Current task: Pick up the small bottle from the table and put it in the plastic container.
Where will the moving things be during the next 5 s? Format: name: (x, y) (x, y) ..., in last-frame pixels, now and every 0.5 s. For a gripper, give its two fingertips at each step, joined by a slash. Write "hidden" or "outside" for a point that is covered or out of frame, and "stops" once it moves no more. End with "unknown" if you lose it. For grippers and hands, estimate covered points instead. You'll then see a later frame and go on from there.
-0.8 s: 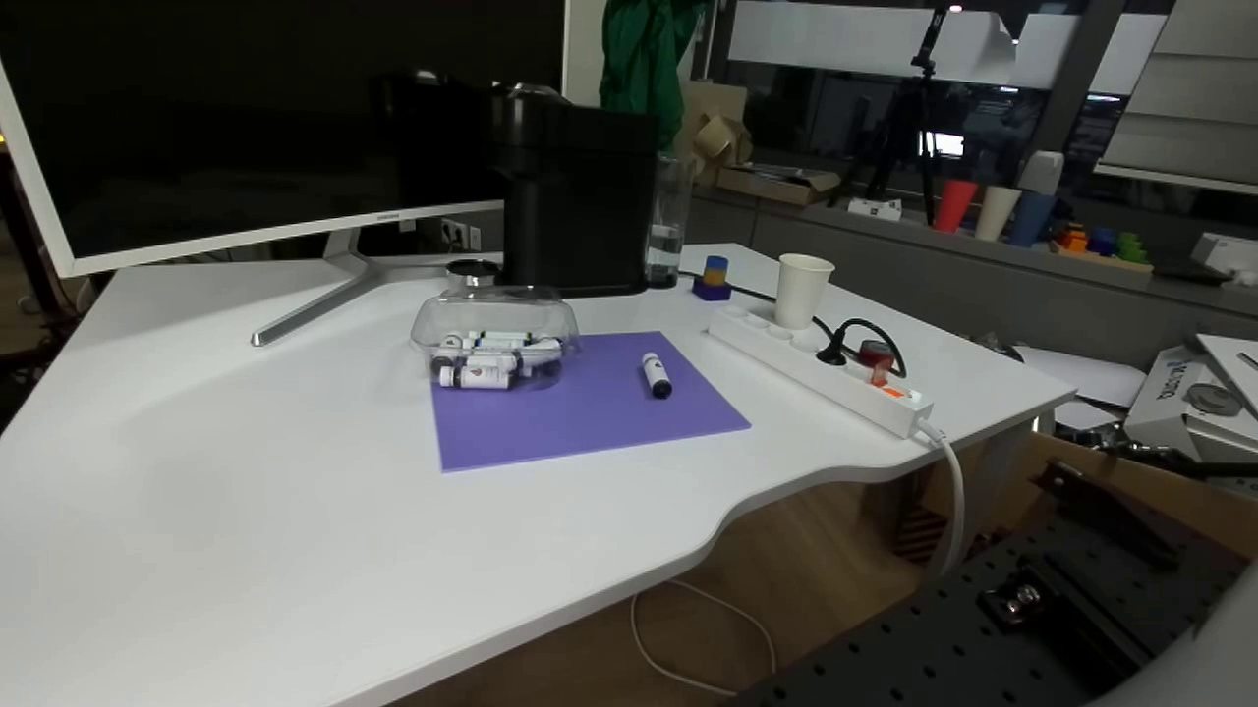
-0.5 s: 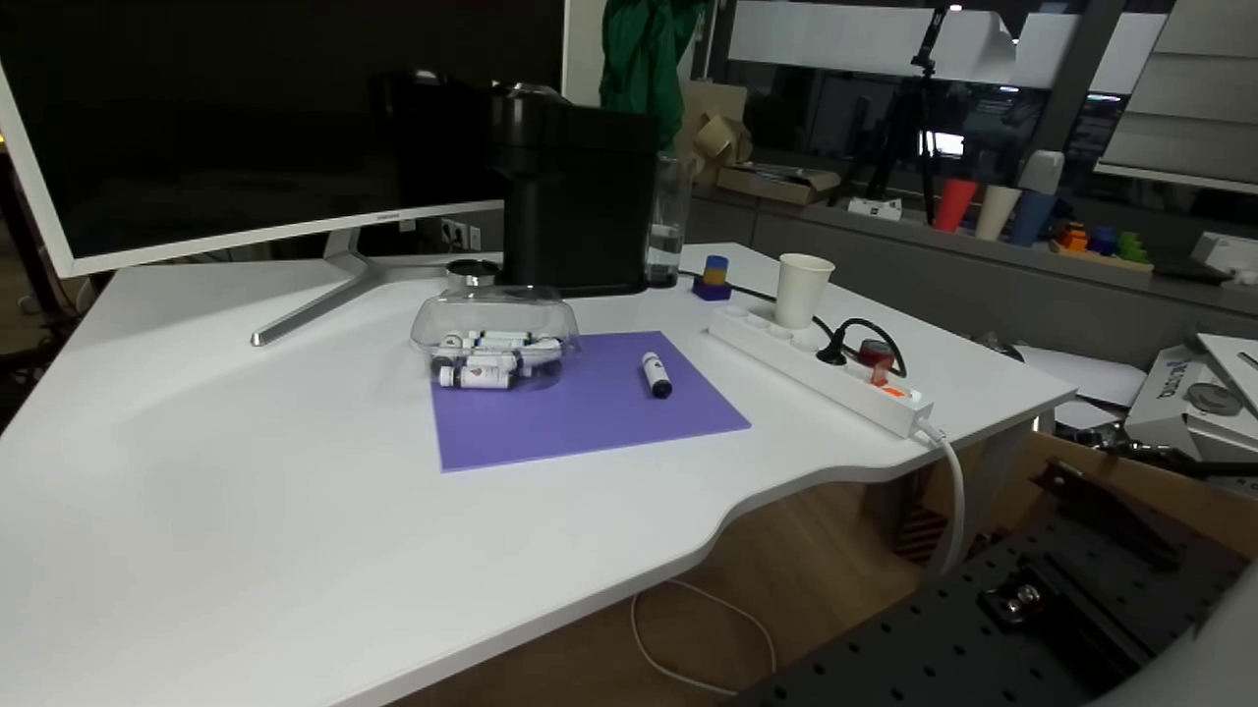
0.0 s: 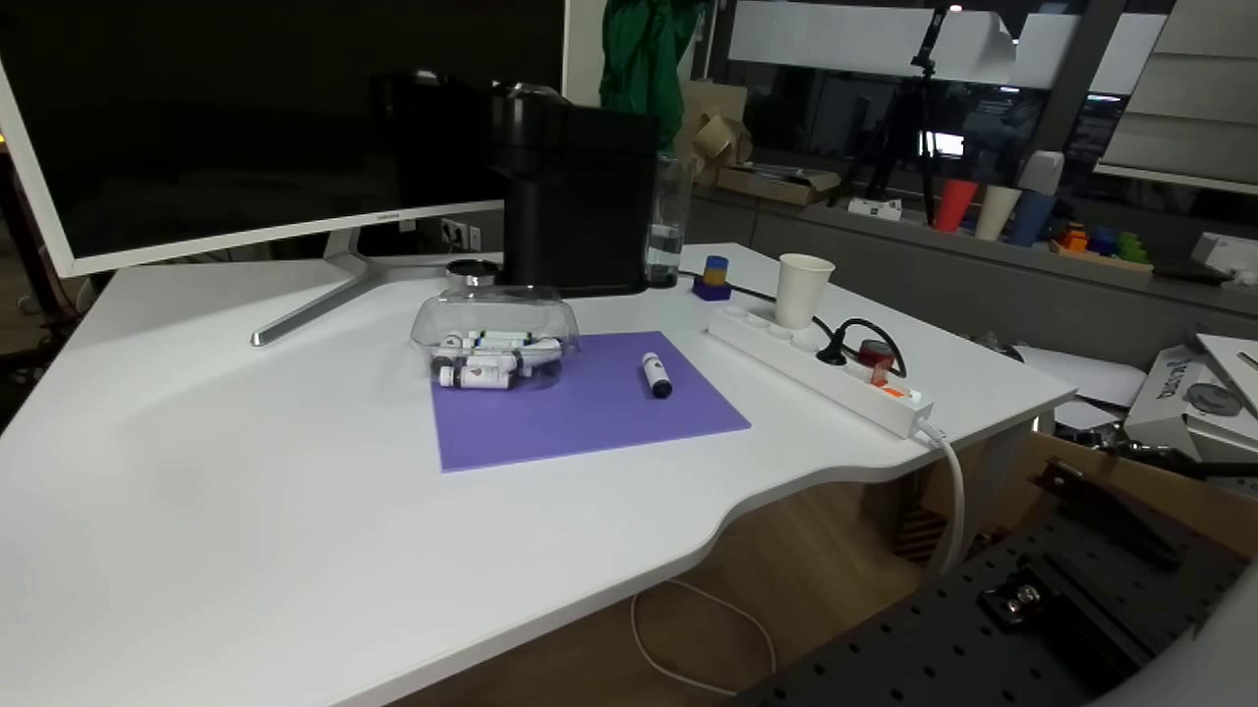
black two-finger gripper: outside outside outside outside (721, 55)/(825, 57) (699, 114)/(793, 115) (678, 173)/(761, 173) (655, 240)/(733, 243) (635, 303)/(708, 309) (634, 341)/(696, 345) (633, 379)/(684, 381)

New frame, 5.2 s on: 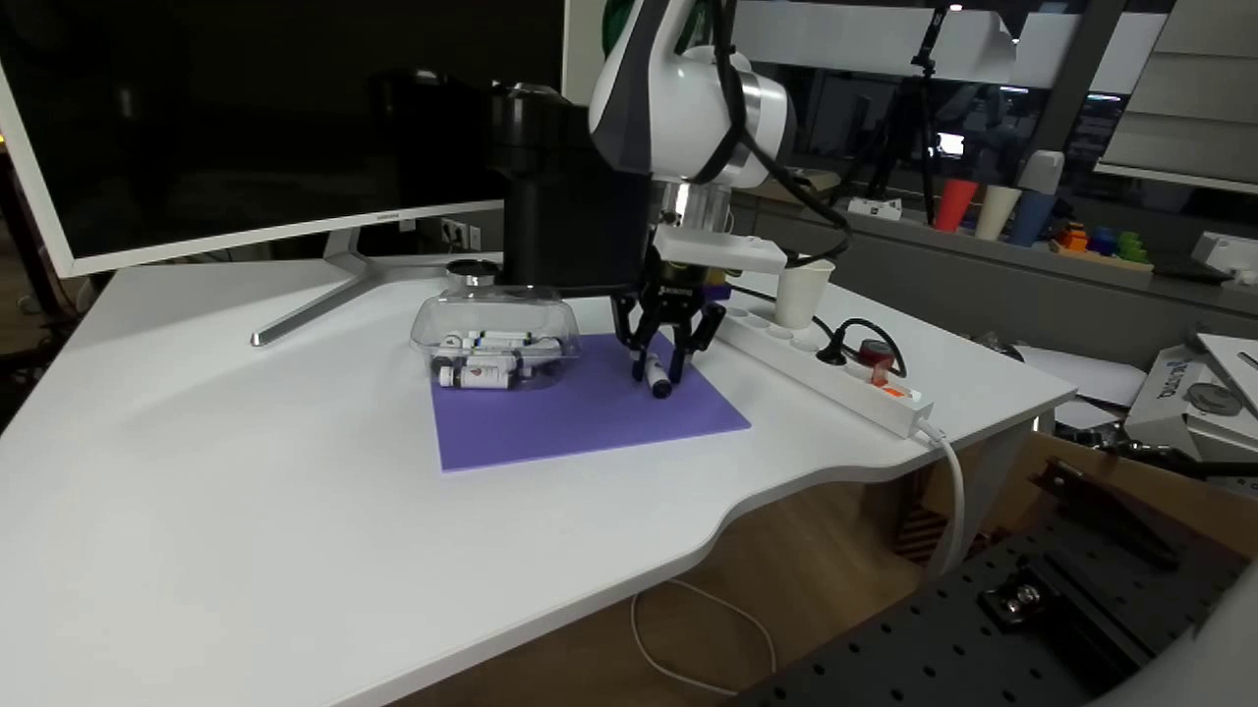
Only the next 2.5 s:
small white bottle with dark base: (657, 375) (648, 364) (611, 287) (557, 263) (524, 297) (505, 330)
black two-finger gripper: (637, 381)/(672, 383) (634, 364)/(660, 366) (600, 287)/(625, 289) (545, 264)/(571, 264) (511, 287)/(544, 287) (493, 300)/(537, 300)

